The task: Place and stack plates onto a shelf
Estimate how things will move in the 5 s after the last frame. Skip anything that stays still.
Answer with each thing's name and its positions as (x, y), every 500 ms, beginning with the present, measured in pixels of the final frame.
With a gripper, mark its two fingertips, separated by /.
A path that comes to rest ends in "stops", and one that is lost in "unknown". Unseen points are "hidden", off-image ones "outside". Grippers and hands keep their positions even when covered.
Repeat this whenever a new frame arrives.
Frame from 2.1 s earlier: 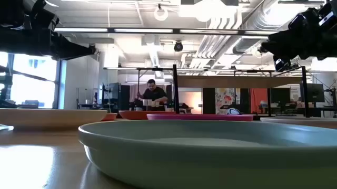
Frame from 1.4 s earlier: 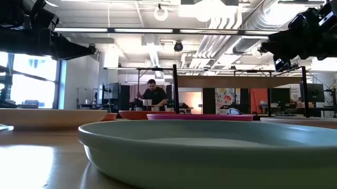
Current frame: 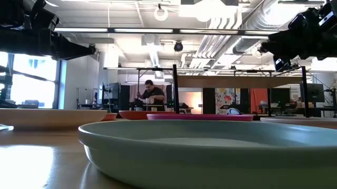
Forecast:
robot's left gripper: (93, 52)/(92, 52) (93, 52)/(92, 52) (93, 52)/(92, 52) (93, 52)/(92, 52) (93, 52)/(92, 52) (93, 53)/(92, 51) (93, 51)/(93, 46) (90, 23)/(90, 18) (94, 25)/(95, 20) (98, 48)/(99, 44) (98, 48)/(99, 45)
robot's right gripper: (268, 39)/(263, 46) (268, 39)/(263, 46) (268, 39)/(263, 46) (268, 39)/(263, 46) (268, 39)/(262, 46) (268, 38)/(262, 46) (265, 28)/(260, 37) (262, 11)/(259, 20) (250, 32)/(252, 40) (252, 63)/(257, 70) (265, 95)/(272, 99)

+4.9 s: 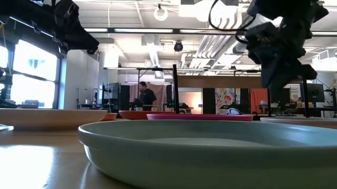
pale pink plate: (306, 124) (306, 124) (306, 124) (306, 122) (296, 103) (286, 67) (269, 43) (261, 49) (257, 61) (255, 68) (258, 70)
robot's right gripper: (263, 90)/(270, 96) (277, 117)/(285, 121) (286, 131)/(293, 133) (288, 129)/(289, 129) (273, 87)/(273, 87) (267, 44)/(267, 44) (258, 22)/(258, 22) (245, 34)/(245, 34) (247, 56)/(247, 56) (249, 64)/(249, 64) (250, 67)/(250, 67)

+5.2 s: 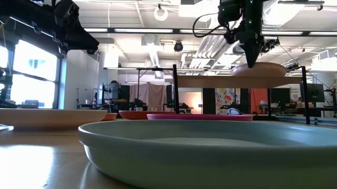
robot's left gripper: (98, 49)/(99, 45) (98, 49)/(99, 45) (98, 49)/(99, 45) (98, 39)/(100, 36) (96, 67)/(98, 66) (89, 94)/(92, 94) (88, 109)/(91, 110) (92, 111)/(95, 111) (93, 111)/(96, 111) (94, 111)/(96, 111) (94, 115)/(96, 115)
robot's right gripper: (251, 68)/(251, 68) (249, 68)/(249, 68) (247, 67)/(248, 67) (233, 44)/(235, 45) (220, 30)/(221, 32) (215, 27)/(215, 29) stops

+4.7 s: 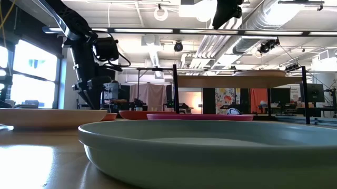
orange plate: (91, 118) (91, 118) (92, 118) (88, 112) (87, 100) (102, 81) (117, 68) (132, 57) (143, 47) (149, 42) (151, 40)
robot's left gripper: (95, 111)/(97, 111) (92, 121)/(94, 122) (96, 119)/(96, 120) (92, 115)/(92, 115) (85, 99)/(85, 99) (89, 86)/(89, 86) (108, 57)/(108, 57) (111, 55)/(111, 55) (122, 61)/(122, 61) (130, 54)/(130, 54) (130, 54)/(129, 55)
robot's right gripper: (215, 27)/(216, 29) (215, 27)/(216, 29) (215, 27)/(216, 29) (214, 27)/(216, 29) (212, 25)/(214, 28) (204, 19)/(207, 24) (185, 28)/(190, 33) (166, 27)/(171, 31) (167, 28)/(172, 32) (172, 33)/(176, 36) (174, 35)/(174, 35)

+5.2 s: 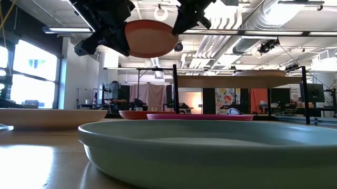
orange plate: (151, 39) (151, 39) (153, 41) (154, 41) (168, 43) (188, 46) (208, 49) (223, 54) (238, 59) (250, 63) (256, 64)
robot's left gripper: (130, 54)/(129, 55) (130, 54)/(130, 55) (131, 54)/(129, 58) (133, 50)/(130, 55) (133, 46)/(130, 52) (132, 46)/(129, 51) (131, 46)/(129, 51) (131, 46)/(129, 51) (131, 46)/(130, 51) (135, 42)/(135, 46) (135, 42)/(135, 46)
robot's right gripper: (174, 35)/(174, 35) (174, 35)/(174, 35) (174, 35)/(174, 35) (175, 36)/(175, 36) (179, 36)/(179, 36) (200, 28)/(200, 28) (225, 40)/(225, 40) (246, 46)/(246, 46) (263, 46)/(263, 46) (272, 56)/(272, 56) (281, 57)/(281, 57)

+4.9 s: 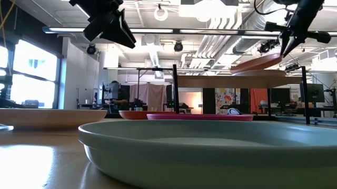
orange plate: (256, 64) (256, 65) (258, 67) (258, 69) (259, 70) stops
robot's left gripper: (135, 42)/(135, 46) (135, 42)/(135, 46) (135, 43)/(135, 47) (136, 47)/(135, 51) (136, 48)/(135, 51) (136, 48)/(136, 52) (136, 48)/(136, 52) (136, 48)/(136, 52) (136, 48)/(136, 52) (136, 48)/(136, 52) (111, 68)/(111, 70)
robot's right gripper: (281, 57)/(281, 57) (281, 57)/(281, 57) (281, 60)/(281, 60) (281, 60)/(281, 60) (279, 59)/(283, 60) (270, 63)/(273, 64) (272, 66)/(276, 67) (274, 67)/(277, 67) (274, 68)/(277, 69) (268, 67)/(271, 67) (246, 52)/(249, 54)

